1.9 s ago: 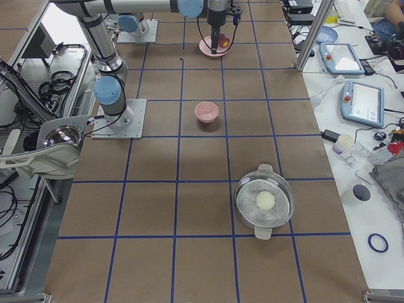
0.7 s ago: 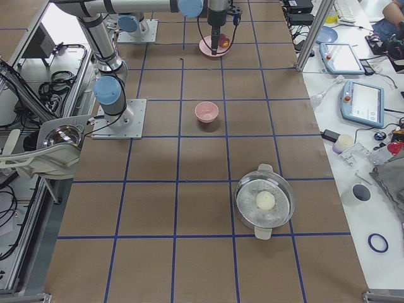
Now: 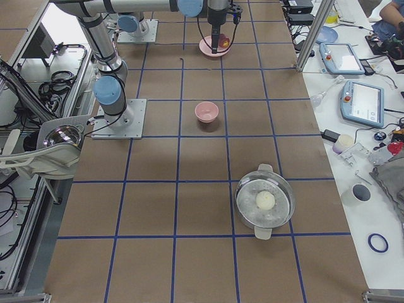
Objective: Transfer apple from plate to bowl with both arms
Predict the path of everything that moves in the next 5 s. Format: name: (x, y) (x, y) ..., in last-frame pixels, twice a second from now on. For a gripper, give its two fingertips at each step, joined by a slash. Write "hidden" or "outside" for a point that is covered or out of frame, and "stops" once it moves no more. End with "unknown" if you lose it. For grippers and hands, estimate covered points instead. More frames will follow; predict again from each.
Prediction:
red apple: (223, 41) (223, 41) (223, 41) (223, 41) (223, 41) (223, 41) (223, 41) (223, 41) (223, 40) (225, 38) (227, 34)
pink bowl: (206, 112) (206, 112) (206, 112) (206, 112) (206, 112) (206, 112) (206, 112) (206, 111) (206, 111) hidden (205, 74)
robot's left gripper: outside outside outside/(226, 5) (227, 8)/(228, 17) (226, 16)/(229, 25) (226, 26)/(231, 34) (224, 33)/(228, 41) (220, 38)/(224, 46) (220, 40)/(223, 46) (221, 39)/(224, 45) (225, 35)/(229, 41)
robot's right gripper: (216, 42)/(214, 54) (215, 40)/(214, 52) (215, 40)/(213, 52) (215, 45)/(213, 57) (218, 58)/(218, 70) (214, 90)/(217, 105) (211, 107)/(213, 121) (208, 113)/(210, 126) (207, 120)/(207, 121) (208, 105)/(208, 106) (205, 87)/(205, 87)

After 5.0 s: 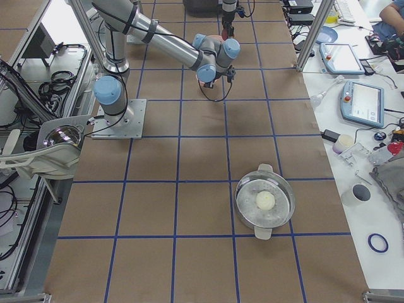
red apple: (227, 33) (228, 31) (229, 29) hidden hidden hidden (220, 40) (214, 50) (206, 60) (204, 66) (204, 69)
robot's left gripper: (225, 34)/(229, 41) (227, 31)/(230, 38) (227, 30)/(231, 36) (228, 29)/(231, 35) (228, 28)/(232, 34) (229, 29)/(232, 35) (221, 37)/(222, 44) (209, 52)/(211, 59) (203, 60)/(205, 67) (203, 65)/(205, 72) (203, 68)/(205, 75)
robot's right gripper: (205, 86)/(205, 87) (203, 85)/(203, 86) (213, 74)/(213, 83) (224, 53)/(224, 66) (223, 46)/(223, 59) (224, 45)/(224, 57) stops

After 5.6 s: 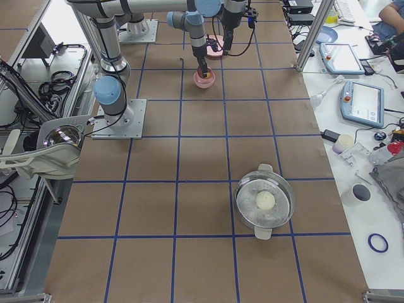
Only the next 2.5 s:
red apple: (204, 73) (207, 77) (210, 82) (209, 82) stops
robot's left gripper: (202, 70)/(205, 76) (202, 67)/(206, 75) (206, 58)/(209, 66) (213, 39)/(215, 46) (215, 17)/(217, 24) outside/(217, 2)

